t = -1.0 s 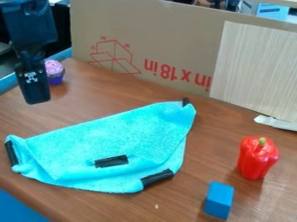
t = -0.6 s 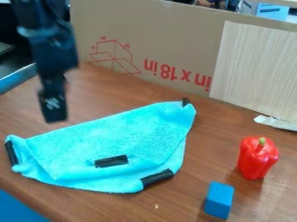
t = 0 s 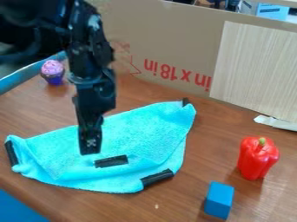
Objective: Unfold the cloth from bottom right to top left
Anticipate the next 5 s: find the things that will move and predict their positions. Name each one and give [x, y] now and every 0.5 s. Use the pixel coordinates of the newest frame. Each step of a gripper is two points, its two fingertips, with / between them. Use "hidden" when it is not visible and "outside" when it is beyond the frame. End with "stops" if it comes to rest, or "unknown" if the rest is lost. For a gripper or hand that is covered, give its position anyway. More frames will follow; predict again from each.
turquoise cloth with black tape: [110, 149] [110, 149] [110, 149] [110, 149] [108, 150] [107, 149] [104, 146] [103, 136] [103, 134] [103, 132] [104, 128]
black robot gripper: [90, 153]/[91, 131] [103, 166]/[103, 145] [107, 173]/[106, 152] [102, 169]/[100, 161] [97, 163]/[94, 159] [93, 131]/[90, 128] [91, 109]/[88, 107] [85, 88]/[82, 86] [83, 84]/[79, 82] [81, 80]/[77, 78] [80, 72]/[75, 70]

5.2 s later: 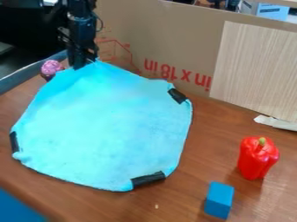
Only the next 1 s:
black robot gripper: [79, 69]/[75, 66] [79, 70]/[71, 67] [84, 81]/[66, 70]

